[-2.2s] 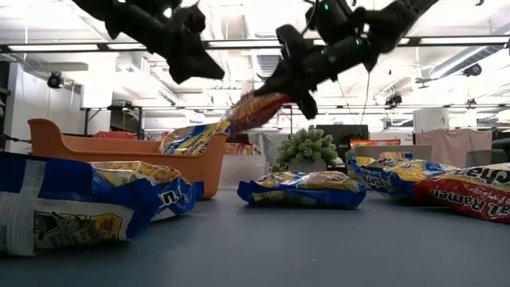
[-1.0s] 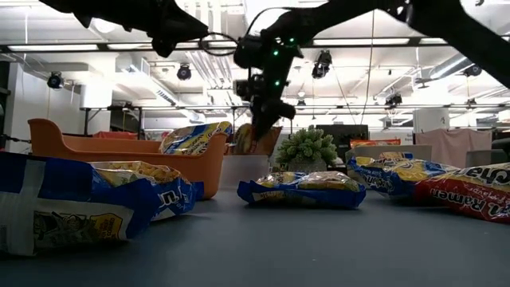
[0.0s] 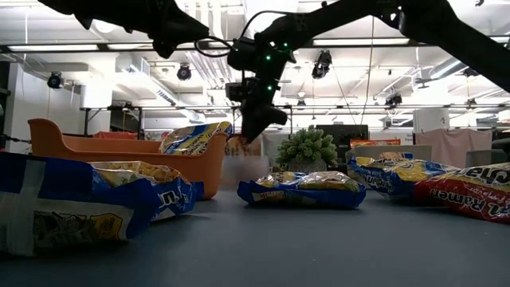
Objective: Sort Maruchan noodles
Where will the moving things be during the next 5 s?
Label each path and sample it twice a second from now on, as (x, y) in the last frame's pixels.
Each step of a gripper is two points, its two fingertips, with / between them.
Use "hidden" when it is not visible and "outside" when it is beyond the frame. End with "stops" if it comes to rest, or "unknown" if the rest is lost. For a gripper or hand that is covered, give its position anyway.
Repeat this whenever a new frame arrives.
blue ramen packet: (78, 203) (78, 203) (78, 203) (78, 203) (78, 203) (78, 203) (78, 203) (81, 198) (84, 192) (85, 188) (81, 186)
blue ramen packet: (302, 191) (302, 191) (302, 191) (302, 191) (302, 191) (302, 191) (302, 191) (302, 191) (302, 191) (294, 191) (282, 192)
robot's left gripper: (208, 35)/(207, 32) (205, 42)/(205, 39) (197, 44)/(196, 40) (182, 17)/(181, 11) (152, 7)/outside outside outside outside outside outside outside
robot's right gripper: (249, 142)/(245, 139) (253, 126)/(251, 124) (256, 80)/(255, 83) (266, 73)/(266, 75) (289, 86)/(289, 89) (297, 56)/(298, 63) (284, 59)/(296, 104) (191, 85)/(217, 118) (187, 129)/(215, 155) (143, 139)/(176, 175) (103, 128)/(133, 166)

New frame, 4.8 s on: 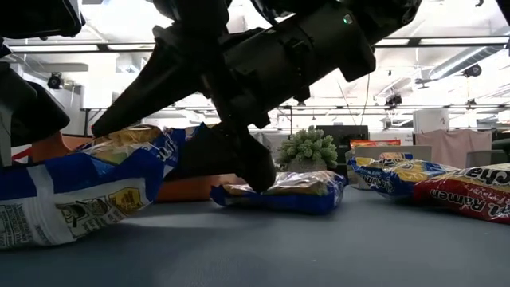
blue ramen packet: (83, 185) (78, 187) (106, 70) (163, 64) (174, 104) (159, 116) (153, 132) (149, 140) (148, 149) stops
robot's left gripper: outside outside outside outside (105, 44)/(103, 42) (105, 79)/(104, 77) (114, 107)/(113, 106) (116, 123)/(115, 123) (116, 125)/(115, 125) (122, 129)/(122, 130) (130, 125)/(130, 125)
robot's right gripper: (99, 123)/(136, 169) (109, 131)/(127, 154) (132, 15)/(147, 46) (195, 44)/(207, 52) (193, 80)/(206, 86) (175, 92)/(191, 97) (164, 93)/(186, 99) (164, 77)/(183, 80) (189, 65)/(200, 76) (213, 77)/(220, 86) (264, 93)/(267, 98)

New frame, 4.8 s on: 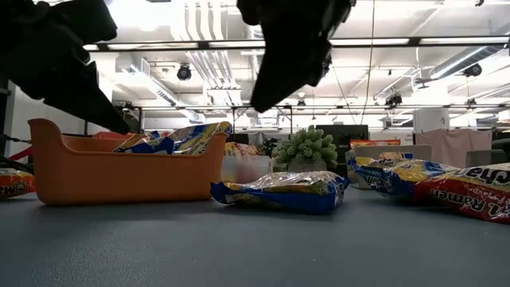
blue ramen packet: (283, 192) (283, 192) (283, 192) (280, 192) (265, 193) (250, 195) (235, 196) stops
robot's left gripper: (127, 130)/(127, 130) (139, 104)/(139, 103) (153, 81)/(153, 80) (156, 77)/(155, 75) (163, 67)/(162, 64) (167, 60)/(167, 56) (167, 55)/(166, 51) (179, 72)/(177, 68) (194, 143)/(193, 144) (187, 170)/(186, 172) (179, 204)/(177, 207)
robot's right gripper: (256, 102)/(260, 107) (281, 84)/(282, 89) (302, 134)/(302, 136) (307, 173)/(310, 174) (266, 127)/(269, 132) (291, 169)/(294, 170) (250, 152)/(254, 157) (281, 140)/(284, 145) (301, 137)/(305, 144) (292, 141)/(307, 159) (278, 159)/(299, 181)

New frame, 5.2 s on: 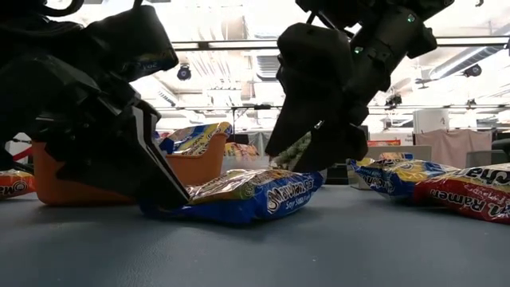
blue ramen packet: (236, 196) (236, 196) (237, 196) (236, 195) (231, 189) (228, 184) (228, 184) (228, 184) (228, 184) (228, 186) (223, 177)
robot's right gripper: (270, 152)/(291, 177) (267, 153)/(289, 178) (266, 156)/(287, 184) (262, 153)/(284, 183) (233, 156)/(255, 193) (223, 142)/(241, 176) (222, 144)/(240, 175) (222, 144)/(240, 175) (222, 144)/(240, 175) (225, 147)/(242, 176) (228, 149)/(239, 169)

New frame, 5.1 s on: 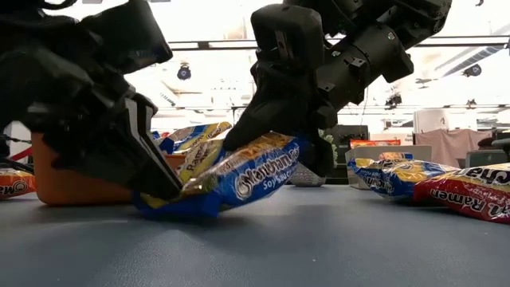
blue ramen packet: (222, 175) (222, 157) (220, 148) (215, 172) (215, 173) (214, 174) (213, 176) (211, 176) (190, 137) (156, 87) (142, 104)
robot's left gripper: (178, 190)/(176, 193) (180, 136)/(178, 137) (170, 11)/(167, 8) (159, 11)/(156, 7) (161, 86)/(158, 84) (160, 87)/(157, 85) (162, 88)/(159, 86) (159, 57)/(155, 55) (144, 21)/(142, 20) (137, 26)/(138, 26) (134, 10)/(135, 11)
robot's right gripper: (227, 144)/(238, 164) (225, 113)/(234, 136) (219, 58)/(226, 85) (240, 84)/(249, 106) (260, 102)/(266, 123) (251, 124)/(254, 152) (232, 141)/(231, 177) (233, 149)/(234, 164) (215, 94)/(216, 105) (186, 78)/(189, 87) (181, 83)/(186, 89)

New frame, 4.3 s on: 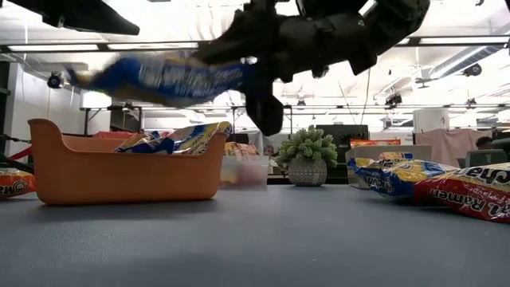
blue ramen packet: (161, 81) (148, 97) (134, 113) (121, 130) (119, 131) (118, 132) (117, 137) (117, 143) stops
robot's left gripper: (139, 30)/(139, 30) (134, 13)/(136, 14) (133, 11)/(135, 12) (133, 11)/(135, 12) (133, 11)/(135, 12) (133, 11)/(135, 12) (133, 11)/(135, 12) (134, 13)/(136, 14) (134, 12)/(136, 13) (137, 16)/(138, 16) (128, 25)/(125, 22)
robot's right gripper: (185, 62)/(187, 72) (175, 83)/(180, 90) (166, 78)/(172, 84) (128, 114)/(135, 119) (121, 113)/(146, 126) (126, 92)/(146, 104) (137, 109)/(140, 110) (136, 131)/(138, 132) (145, 122)/(148, 123) (196, 93)/(198, 93) (236, 86)/(237, 87)

